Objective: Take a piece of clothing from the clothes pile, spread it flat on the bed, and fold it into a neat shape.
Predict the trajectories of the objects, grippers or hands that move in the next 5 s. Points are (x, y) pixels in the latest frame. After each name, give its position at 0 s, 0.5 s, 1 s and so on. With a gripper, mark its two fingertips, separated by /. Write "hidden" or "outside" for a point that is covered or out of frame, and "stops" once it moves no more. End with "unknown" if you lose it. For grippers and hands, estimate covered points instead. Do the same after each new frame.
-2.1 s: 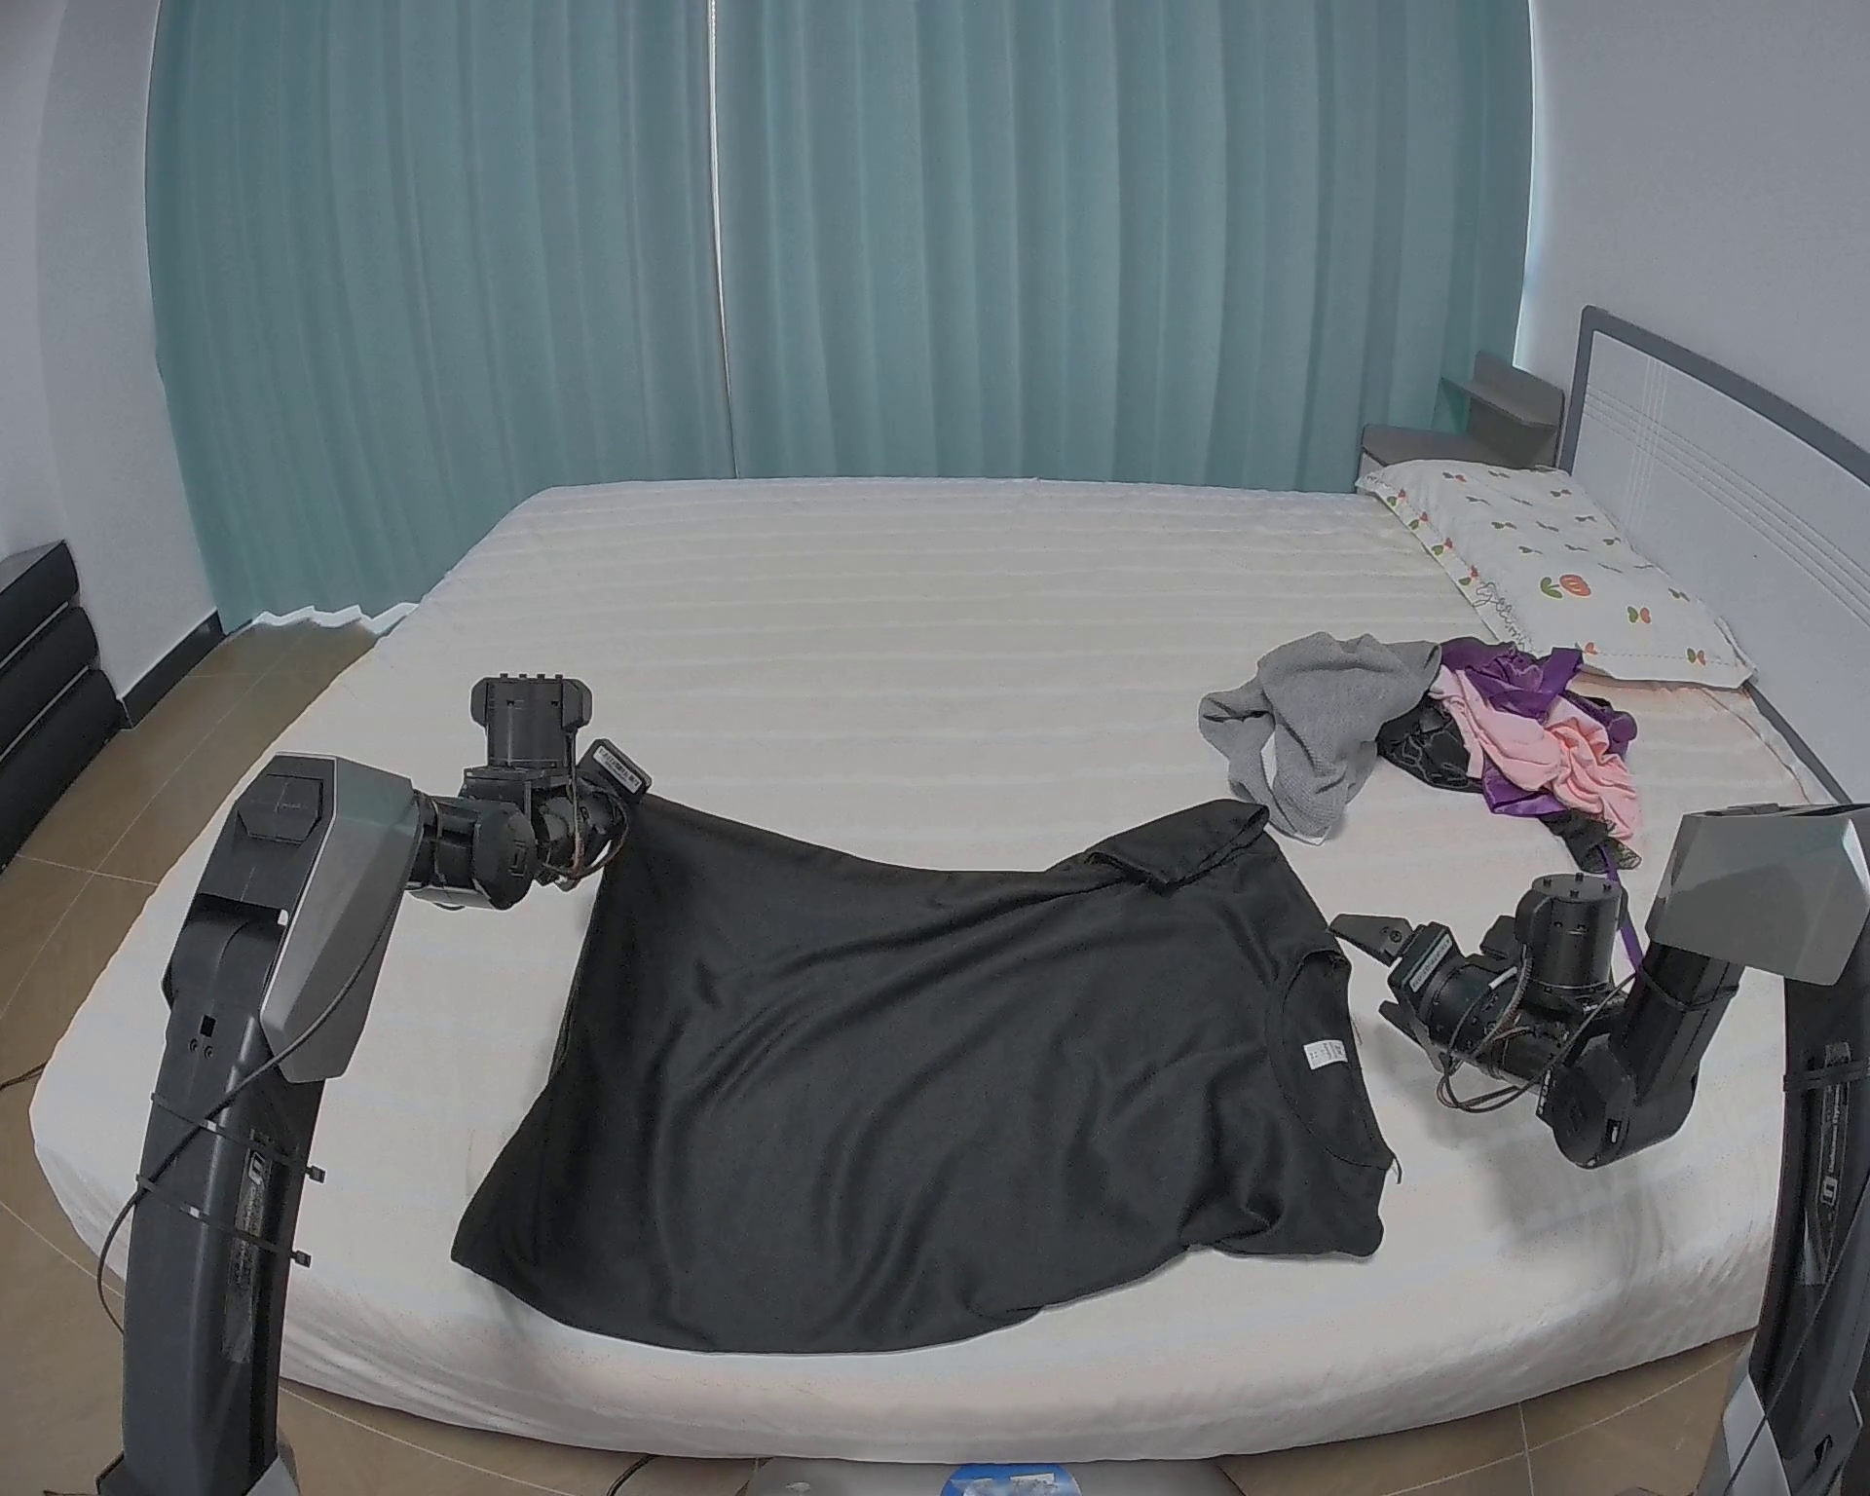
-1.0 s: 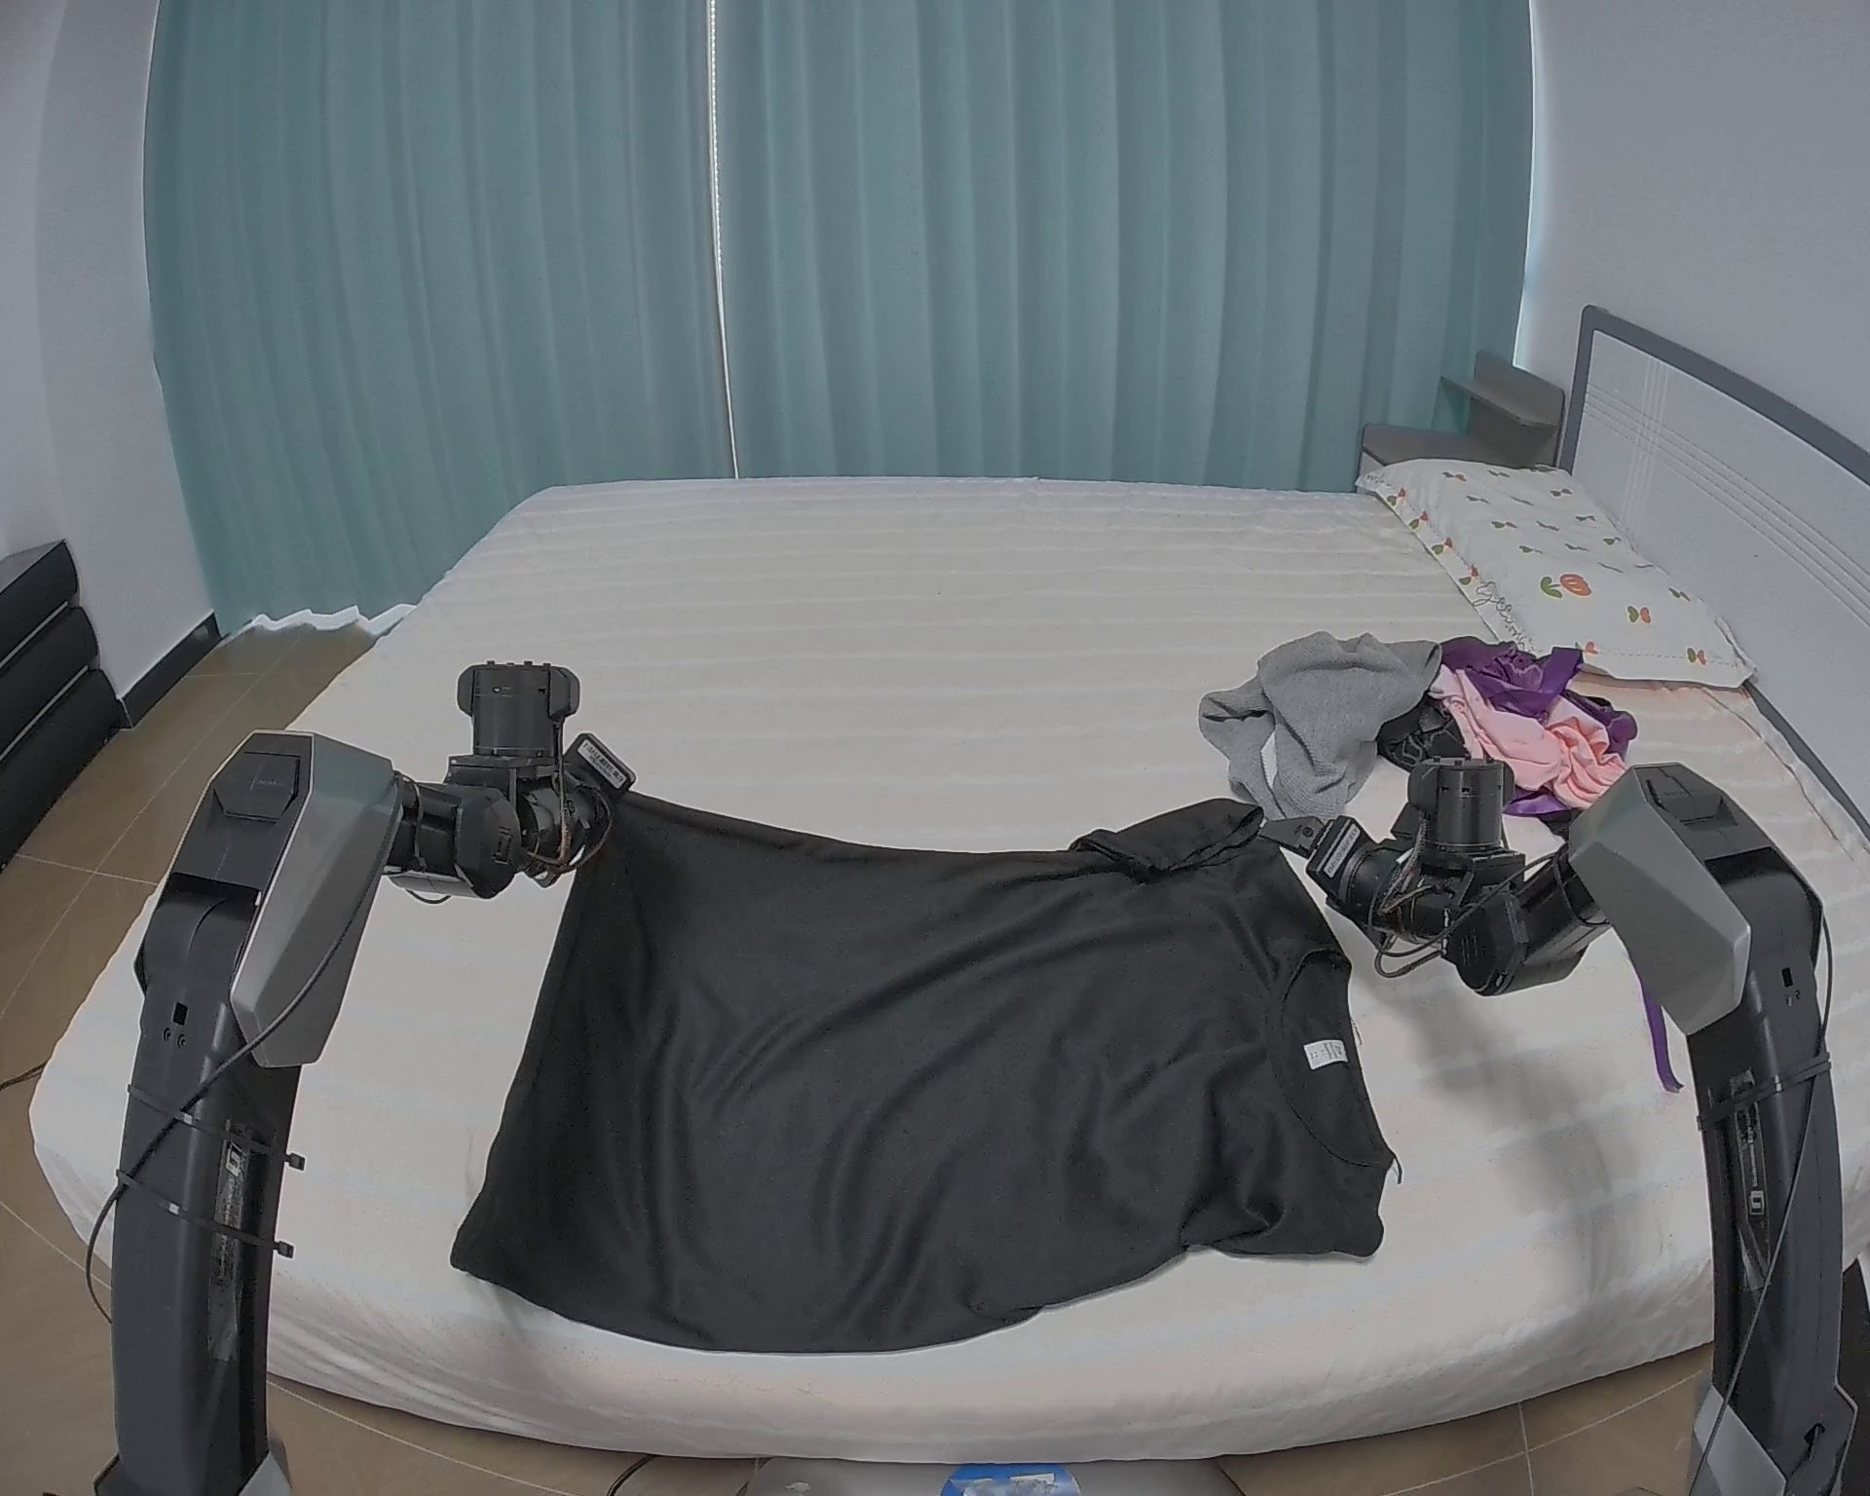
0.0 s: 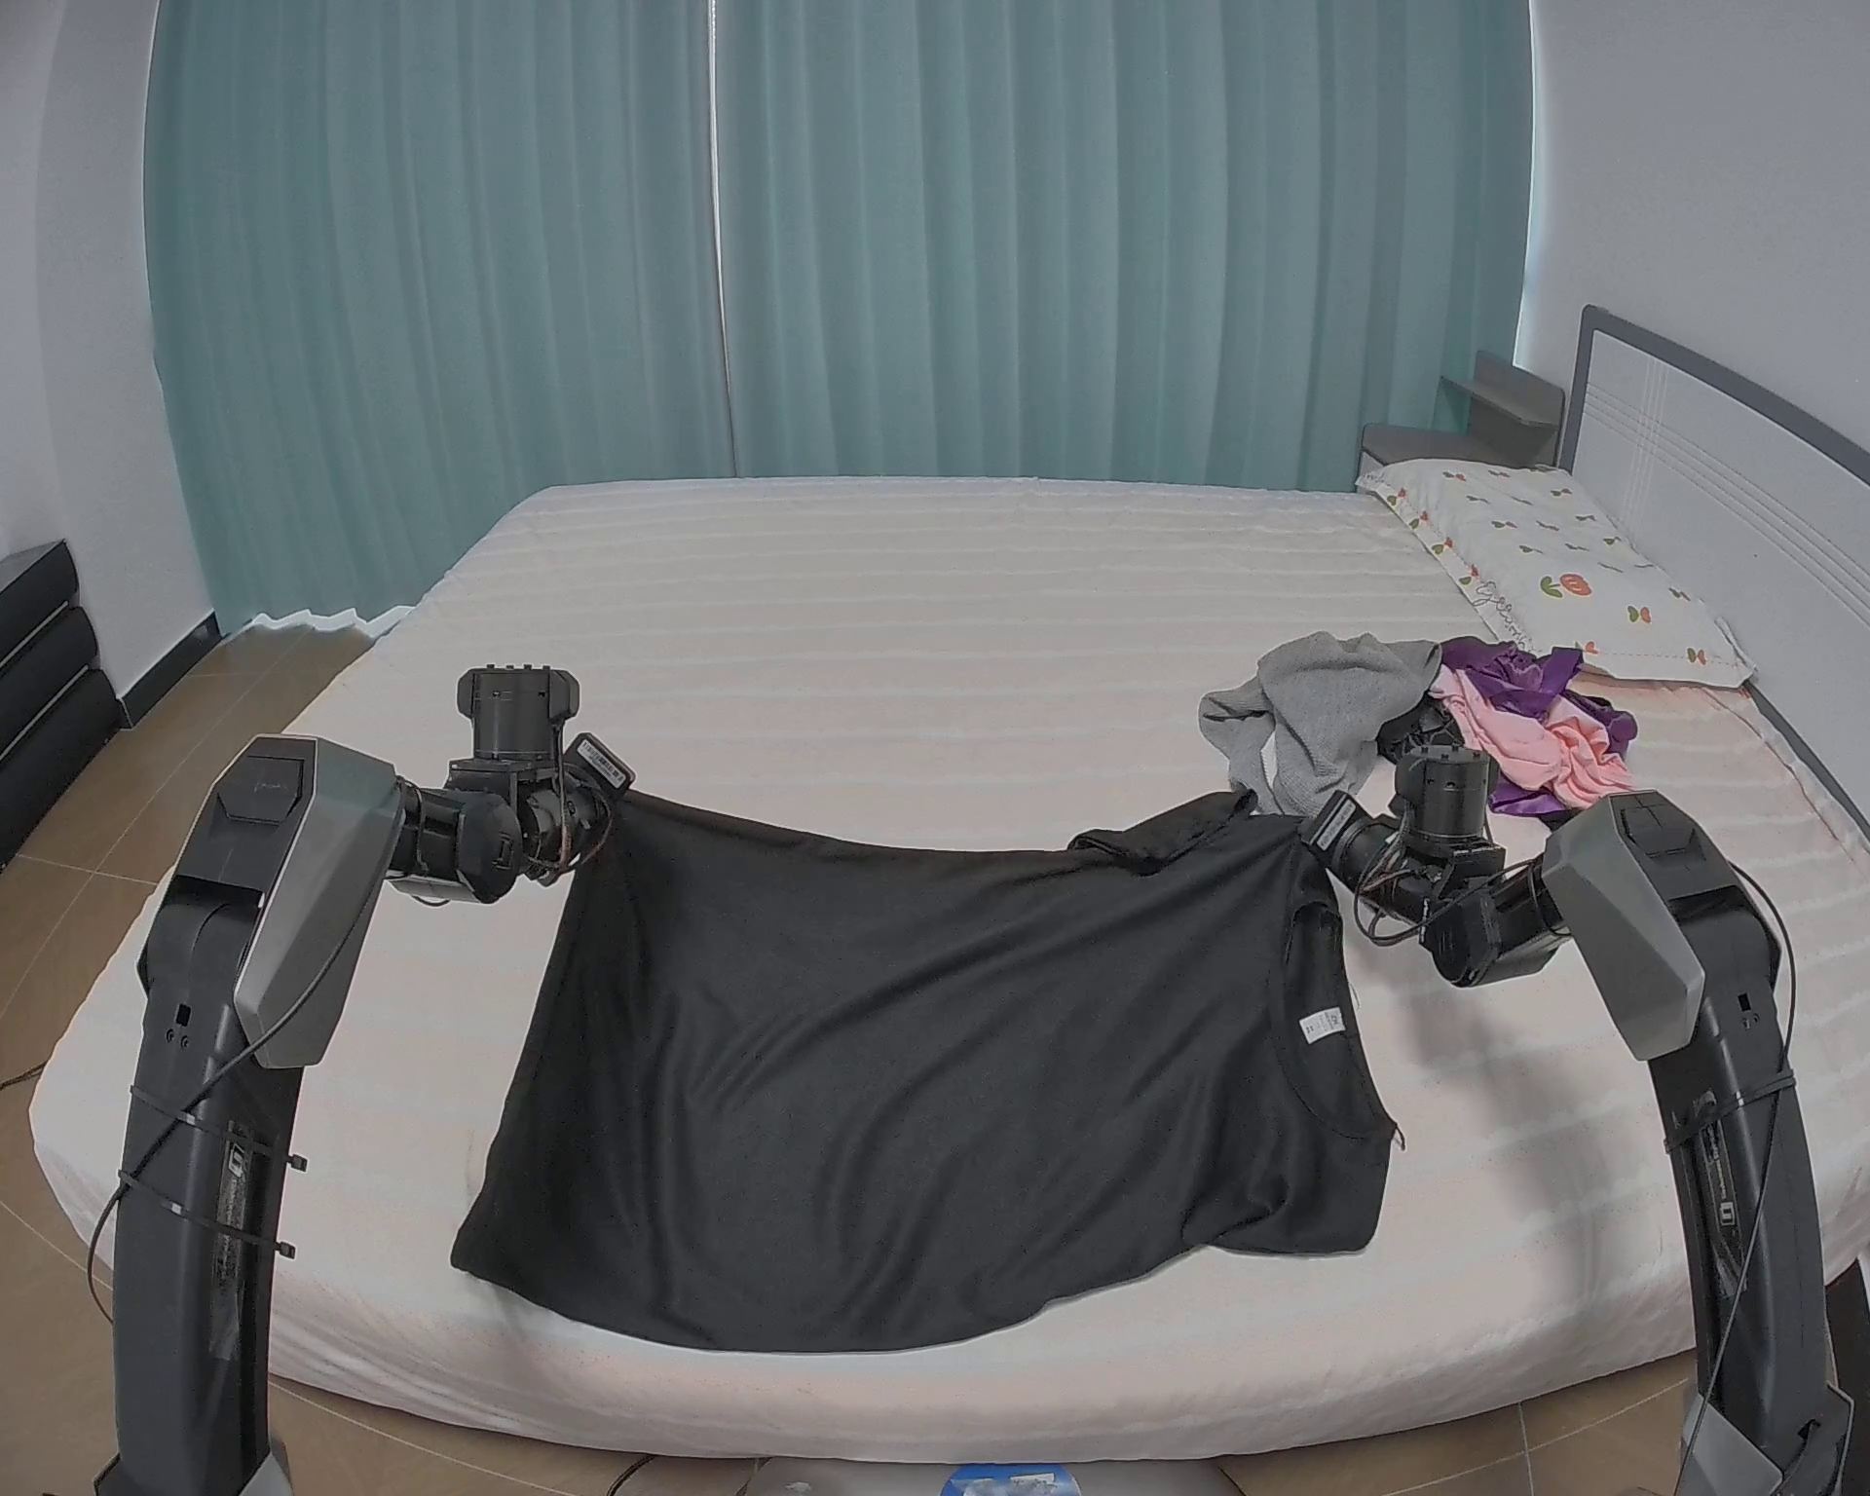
black T-shirt: (920, 1061) (919, 1056) (918, 1052) (917, 1049) (917, 1040) (917, 1007) (917, 978) (917, 976) (920, 970) (925, 954) (931, 938)
robot's left gripper: (595, 804)/(599, 799) (581, 799)/(585, 795) (560, 866)/(621, 786) (547, 922)/(613, 836) (506, 1070)/(577, 975) (483, 1168)/(558, 1072) (493, 1167)/(576, 1079) (538, 1139)/(567, 1110) (523, 1104)/(528, 1098) (513, 1073)/(517, 1067) (486, 1002)/(489, 996)
robot's right gripper: (1310, 835)/(1313, 839) (1324, 805)/(1328, 809) (1289, 803)/(1352, 866) (1314, 832)/(1375, 901) (1357, 954)/(1416, 1032) (1383, 1022)/(1438, 1103) (1364, 1031)/(1421, 1108) (1348, 1045)/(1407, 1119) (1290, 1061)/(1358, 1127) (1305, 1073)/(1309, 1076) (1316, 940)/(1320, 944)

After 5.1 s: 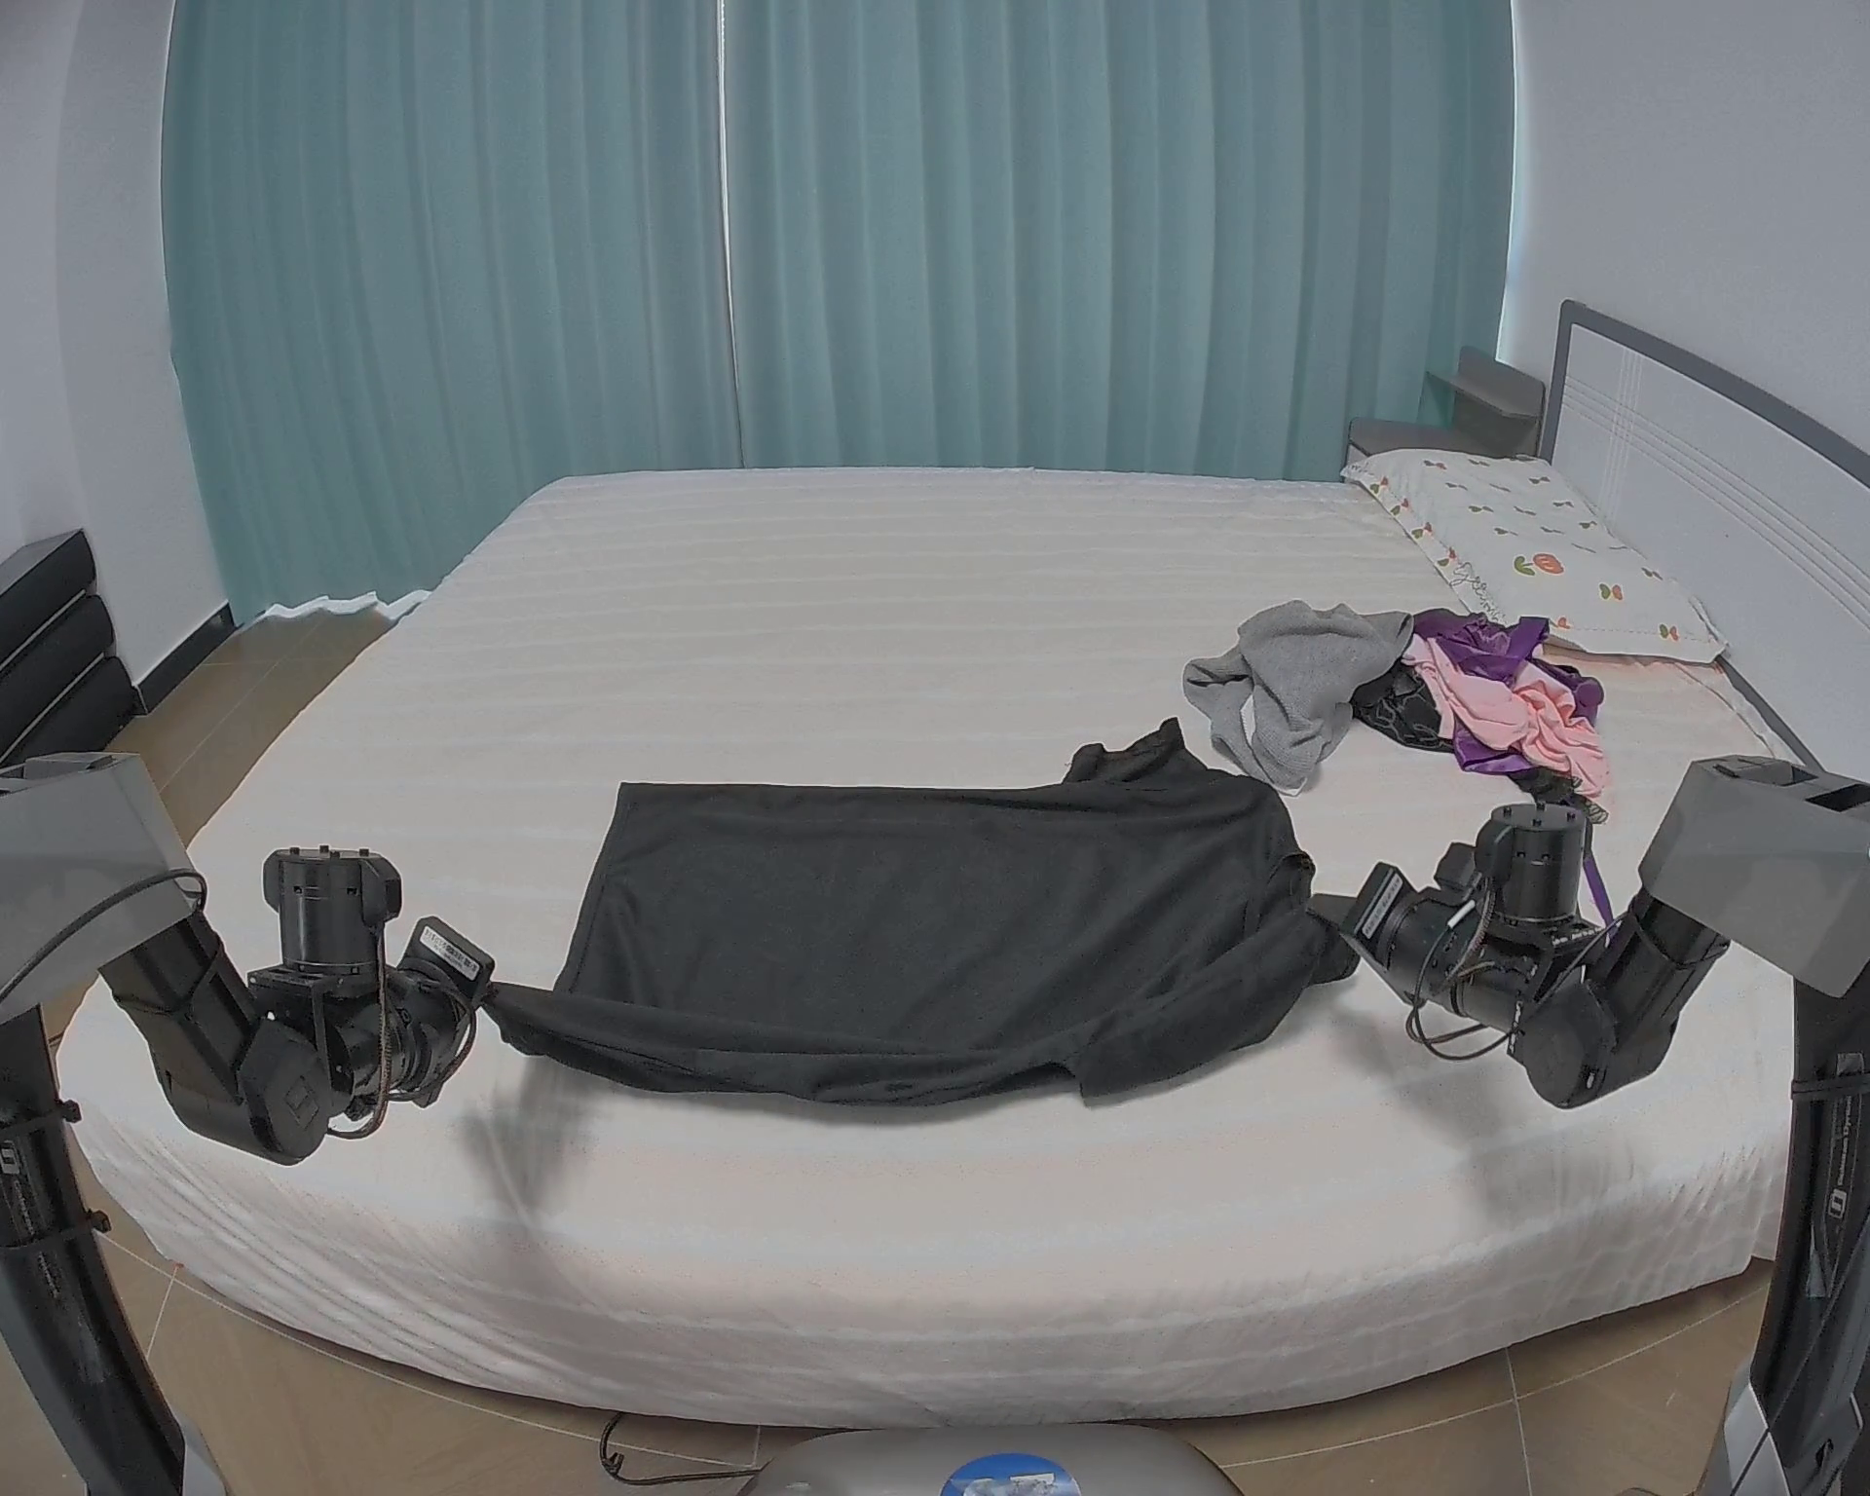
black T-shirt: (932, 935) (934, 928) (935, 929) (935, 929) (935, 929) (935, 929) (938, 935) (950, 961) (964, 994) (976, 1020) (976, 1020)
robot's left gripper: (481, 994)/(484, 987) (481, 999)/(484, 992) (487, 1018)/(490, 1012) (489, 1023)/(492, 1016) (489, 1023)/(492, 1016) (490, 1023)/(493, 1016) (488, 1031)/(490, 1024) (483, 1057)/(487, 1050) (503, 1124)/(508, 1119) (510, 1142)/(515, 1137) (511, 1144)/(516, 1139)
robot's right gripper: (1314, 910)/(1317, 914) (1280, 841)/(1290, 851) (1258, 856)/(1323, 922) (1227, 963)/(1297, 1028) (1190, 975)/(1262, 1039) (1215, 1003)/(1228, 1015) (1271, 1016)/(1275, 1020) (1384, 1080)/(1388, 1084) (1451, 1218)/(1455, 1220) (1382, 1203)/(1463, 1236) (1346, 1141)/(1424, 1181)

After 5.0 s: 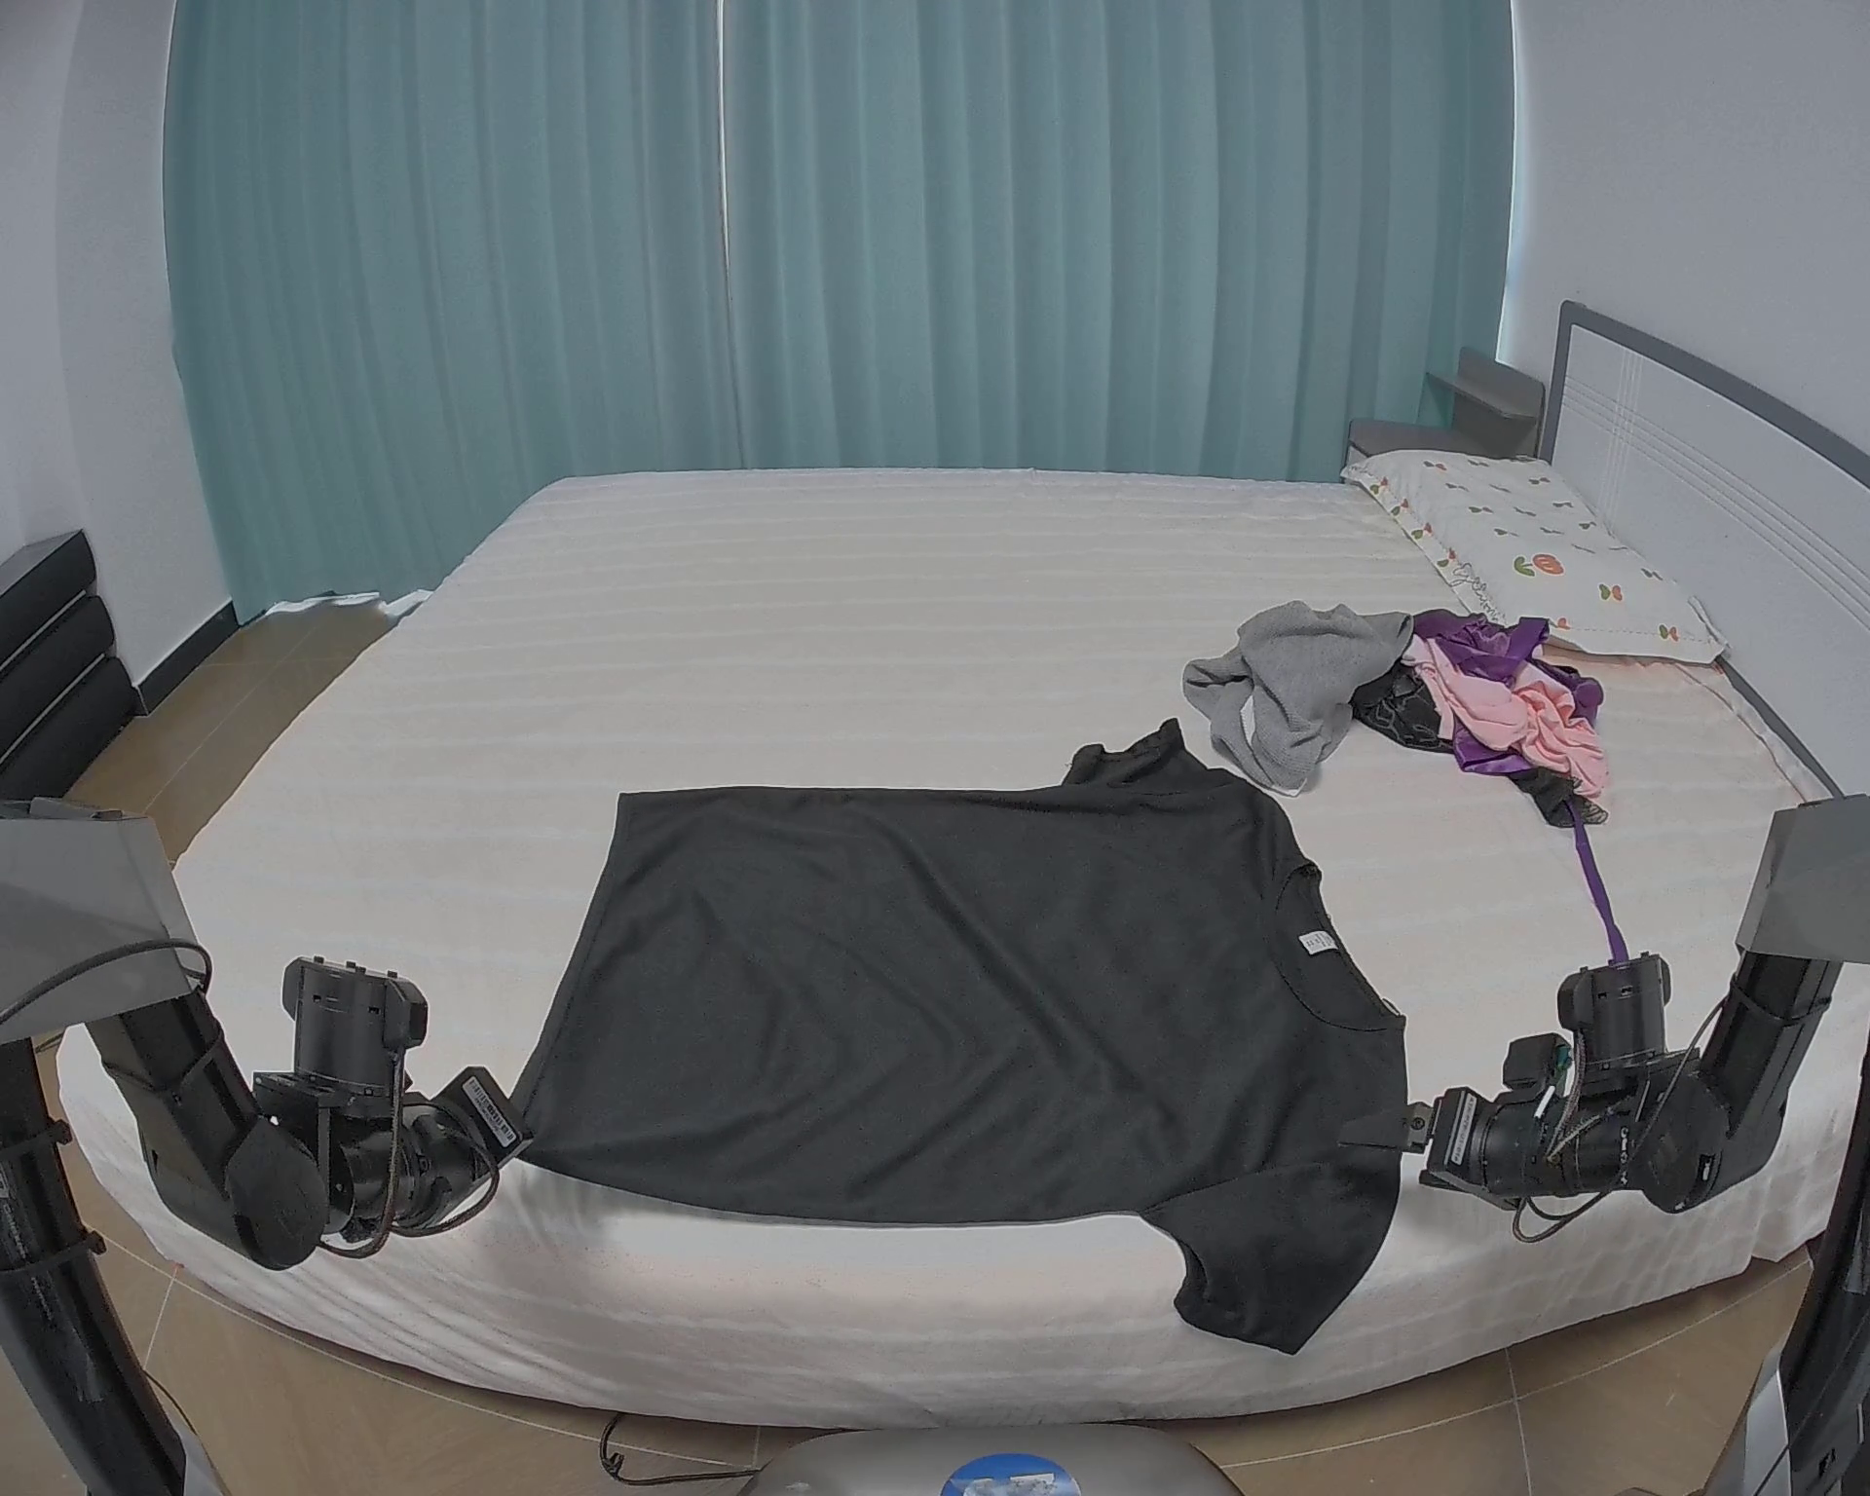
black T-shirt: (976, 1020) (976, 1020) (976, 1026) (977, 1035) (978, 1045) (979, 1055) (991, 1061) (1004, 1067) (1015, 1086) (1018, 1133) (1020, 1140)
robot's left gripper: (511, 1144)/(516, 1139) (509, 1148)/(515, 1143) (499, 1180)/(505, 1176) (494, 1230)/(500, 1227) (508, 1237)/(518, 1233) (449, 1231)/(554, 1177) (429, 1169)/(526, 1098) (435, 1165)/(529, 1091) (439, 1153)/(530, 1074) (451, 1143)/(538, 1058) (495, 1021)/(573, 926)
robot's right gripper: (1346, 1141)/(1424, 1181) (1347, 1140)/(1392, 1161) (1403, 1165)/(1407, 1167) (1436, 1178)/(1441, 1180) (1406, 1181)/(1446, 1196) (1393, 1130)/(1469, 1173) (1406, 1071)/(1475, 1129) (1408, 1063)/(1477, 1121) (1409, 1043)/(1475, 1103) (1408, 1043)/(1474, 1104) (1412, 1022)/(1472, 1094)

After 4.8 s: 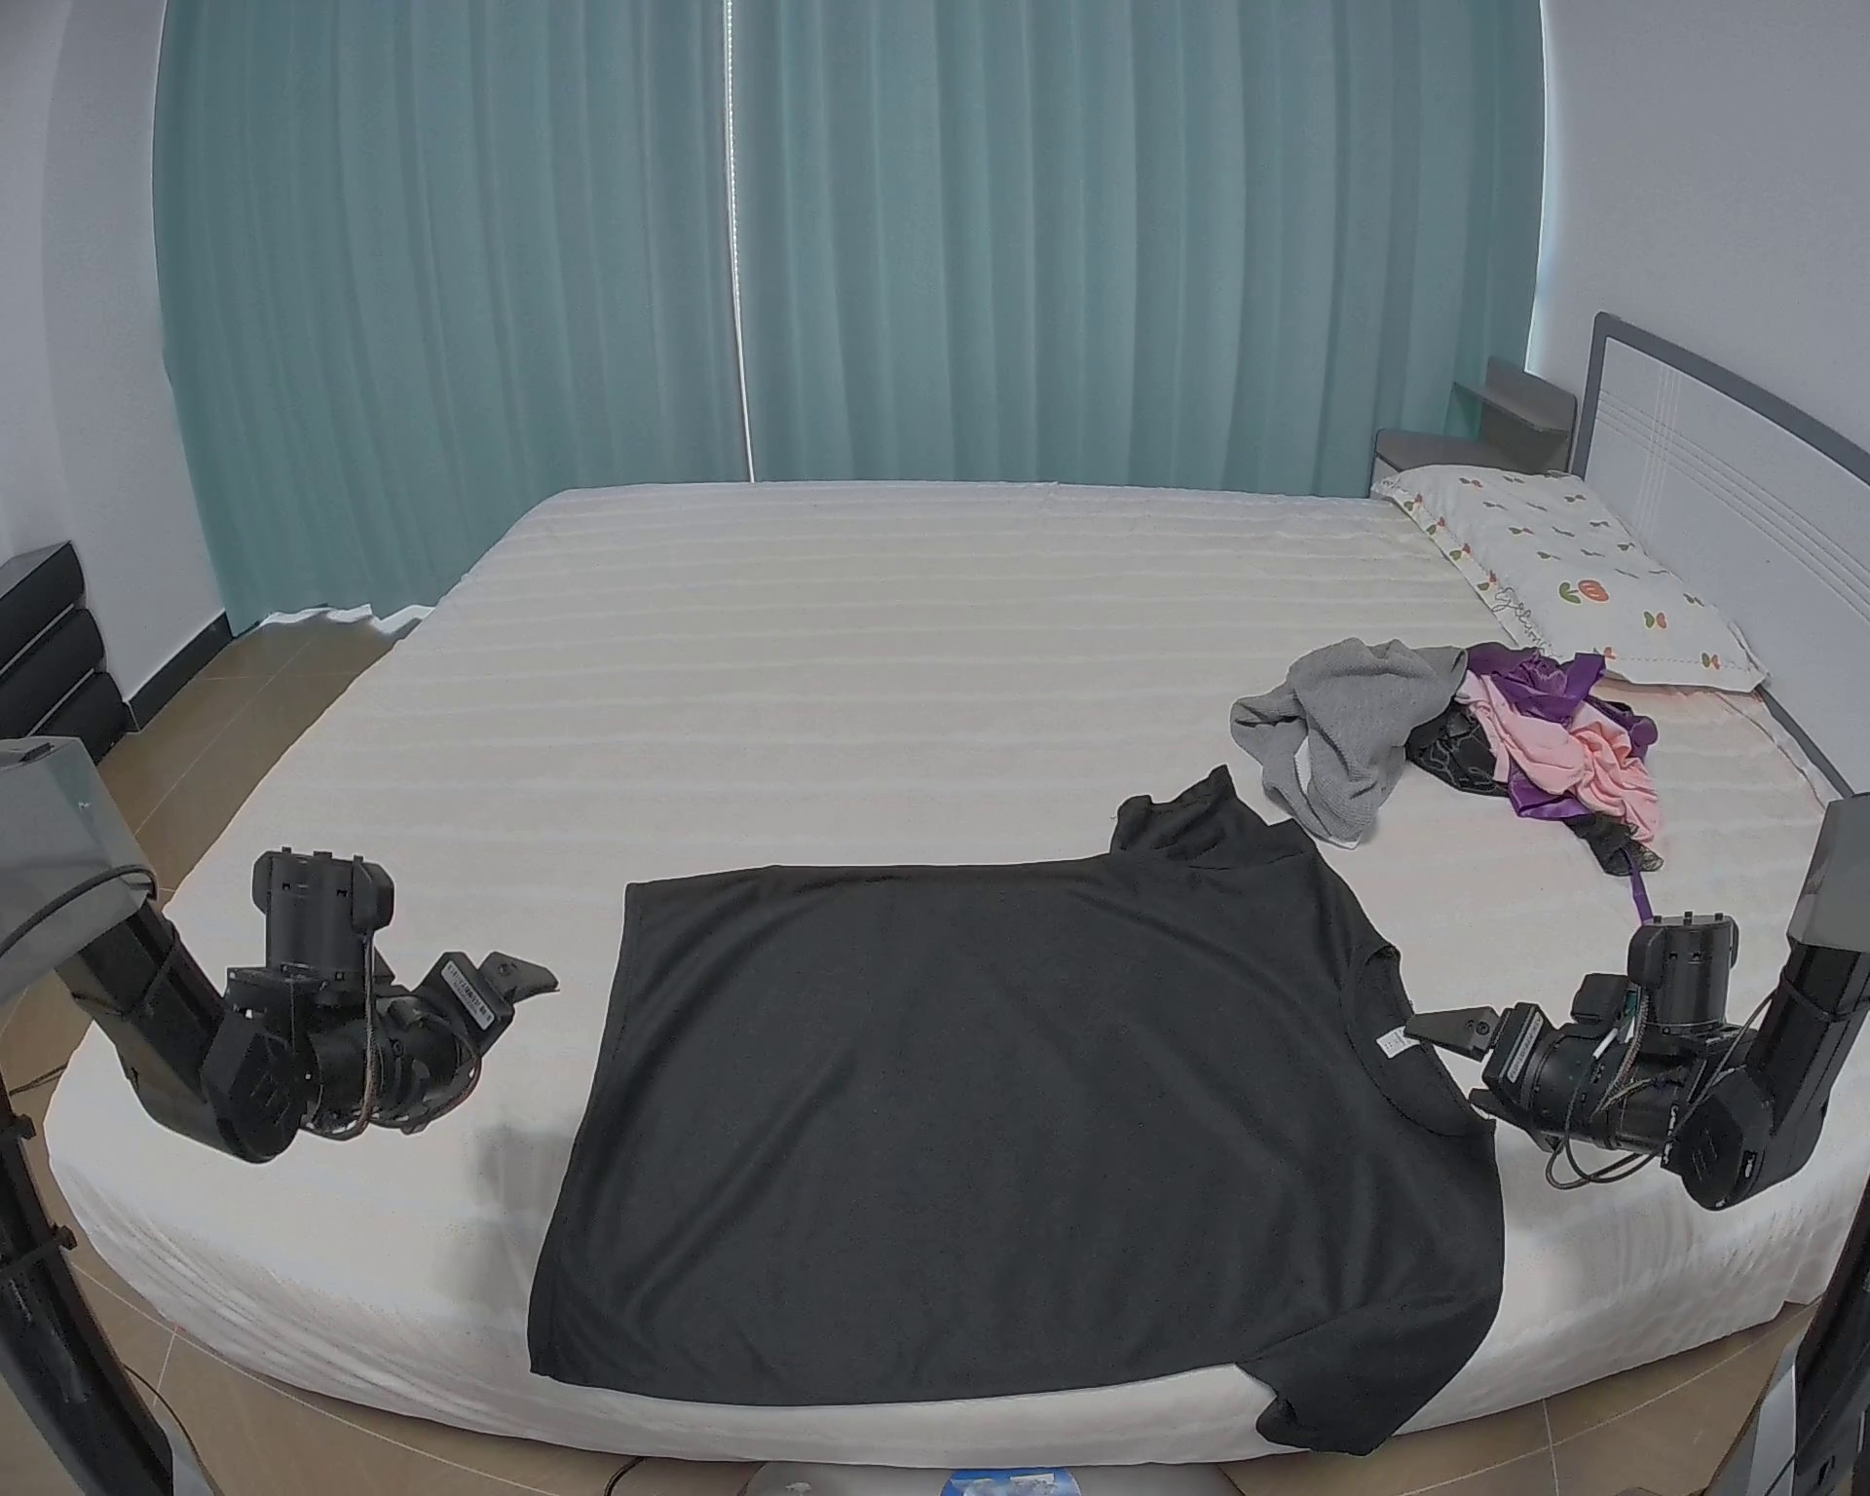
robot's left gripper: (469, 1082)/(550, 988) (550, 929)/(620, 836) (606, 895)/(671, 814) (621, 914)/(687, 838) (646, 879)/(652, 872) (628, 859)/(631, 855) (629, 866)/(633, 862) (631, 882)/(634, 877) stops
robot's right gripper: (1411, 1032)/(1473, 1099) (1410, 1018)/(1467, 1093) (1404, 1019)/(1459, 1097) (1403, 1020)/(1458, 1099) (1403, 1021)/(1458, 1099) (1405, 1015)/(1459, 1094) (1404, 955)/(1456, 1036) (1346, 843)/(1405, 921) (1288, 804)/(1357, 868) (1283, 815)/(1352, 875) (1313, 853)/(1318, 857)

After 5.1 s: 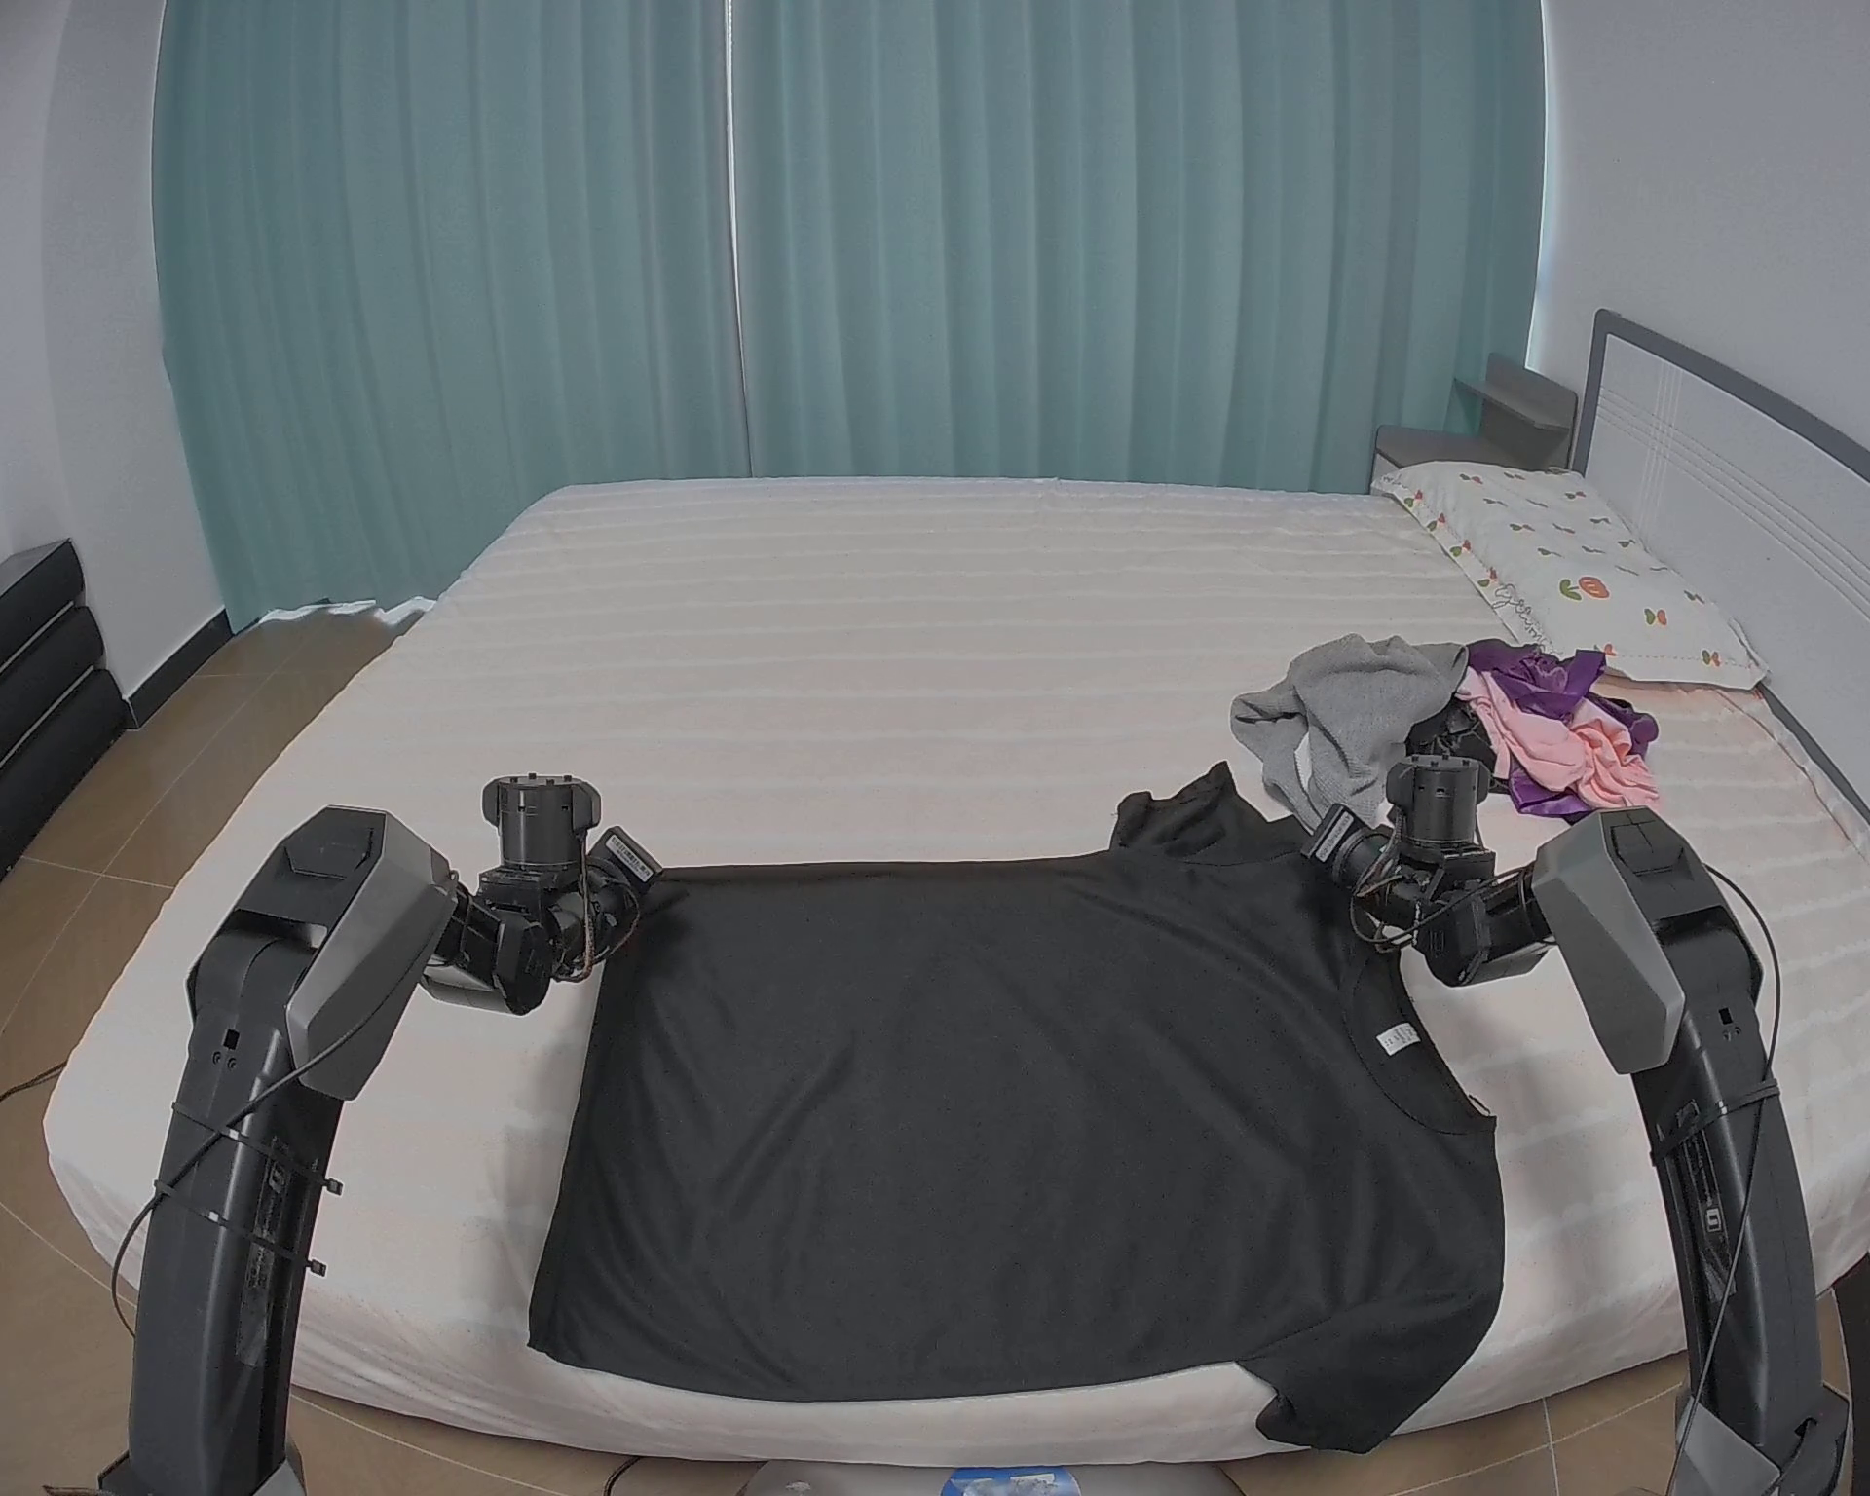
black T-shirt: (1017, 1137) (1017, 1137) (1017, 1137) (1017, 1134) (1017, 1123) (1017, 1112) (1017, 1115) (1017, 1116) (1017, 1111) (1016, 1087) (1013, 1058)
robot's left gripper: (629, 883)/(633, 878) (629, 869)/(633, 864) (629, 873)/(633, 868) (631, 873)/(634, 869) (622, 847)/(626, 842) (625, 837)/(629, 833) (603, 882)/(661, 810) (577, 924)/(640, 838) (534, 1066)/(604, 968) (547, 1215)/(620, 1112) (544, 1233)/(619, 1132)
robot's right gripper: (1319, 847)/(1322, 851) (1344, 813)/(1347, 817) (1292, 816)/(1361, 874) (1309, 872)/(1313, 875) (1334, 827)/(1339, 830) (1336, 819)/(1340, 822) (1300, 812)/(1369, 870) (1338, 849)/(1407, 915) (1384, 969)/(1453, 1041) (1419, 1085)/(1479, 1162) (1416, 1106)/(1478, 1179)

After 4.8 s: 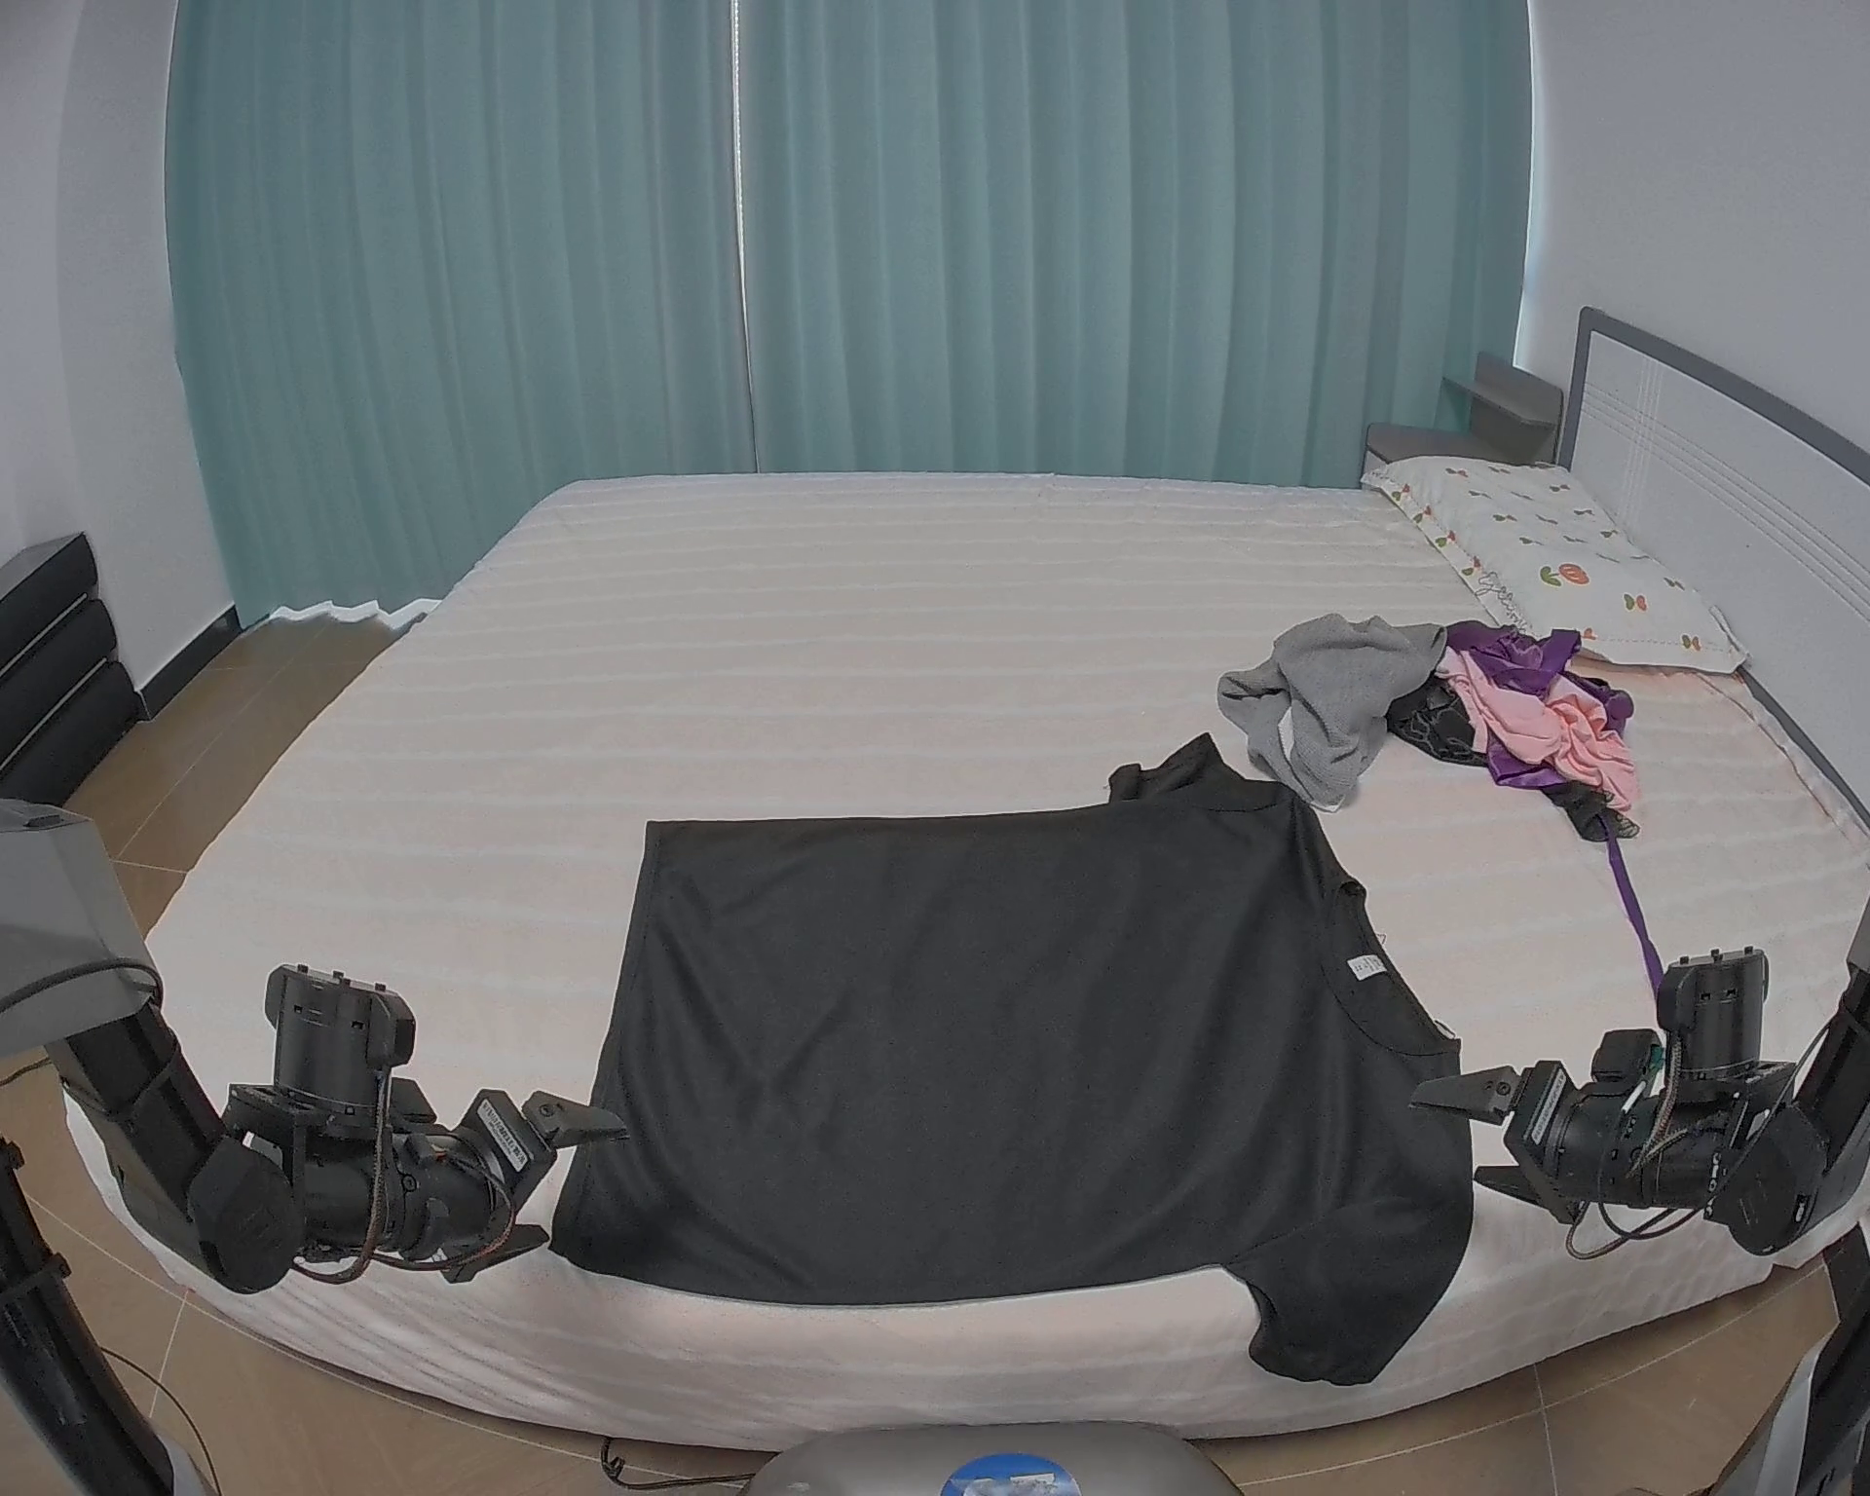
black T-shirt: (1014, 1061) (1011, 1055) (976, 1066) (976, 1068) (976, 1069) (975, 1068) (973, 1066) (971, 1064) stops
robot's left gripper: (544, 1233)/(619, 1132) (550, 1235)/(626, 1134) (531, 1232)/(615, 1142) (481, 1273)/(574, 1207) (495, 1266)/(597, 1207) (534, 1250)/(547, 1242) (517, 1254)/(524, 1251) (506, 1242)/(512, 1238) stops
robot's right gripper: (1418, 1101)/(1479, 1176) (1413, 1110)/(1475, 1183) (1412, 1114)/(1474, 1187) (1409, 1122)/(1472, 1195) (1411, 1113)/(1473, 1185) (1410, 1121)/(1472, 1192) (1399, 1153)/(1469, 1213) (1377, 1148)/(1449, 1199) (1372, 1161)/(1419, 1192) (1395, 1108)/(1398, 1111) (1372, 1070)/(1397, 1089)

